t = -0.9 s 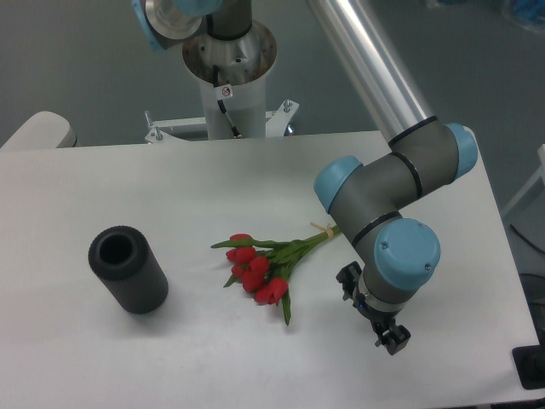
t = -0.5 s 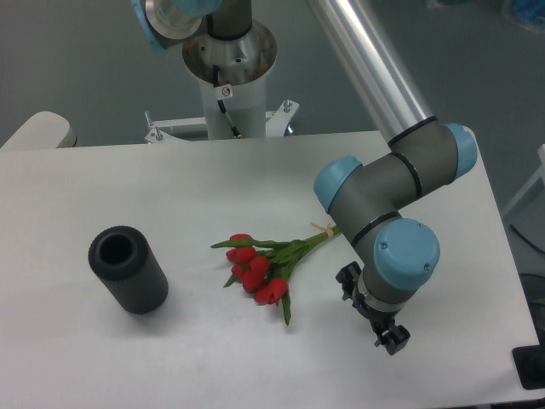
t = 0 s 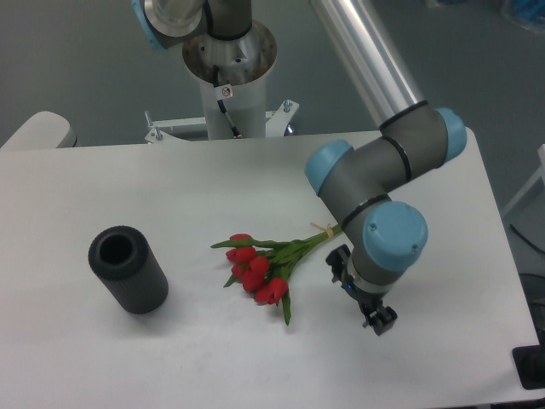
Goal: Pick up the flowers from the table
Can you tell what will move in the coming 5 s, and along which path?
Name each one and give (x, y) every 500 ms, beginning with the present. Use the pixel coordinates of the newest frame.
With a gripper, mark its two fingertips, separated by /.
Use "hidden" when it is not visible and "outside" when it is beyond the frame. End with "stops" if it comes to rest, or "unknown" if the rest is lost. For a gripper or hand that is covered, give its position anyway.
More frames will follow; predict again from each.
bouquet of red tulips: (279, 258) (279, 258) (279, 258) (279, 258) (279, 258) (284, 262) (290, 267) (300, 272) (322, 285) (340, 309) (345, 328)
gripper: (367, 324)/(338, 283) (342, 289)/(316, 250) (327, 269)/(304, 233) (321, 269)/(298, 233) (310, 265)/(289, 232) (308, 262)/(296, 245) (313, 261)/(309, 255) (313, 258)/(313, 258) (342, 270)/(342, 270) (358, 292)/(358, 292) (365, 307)/(365, 307)

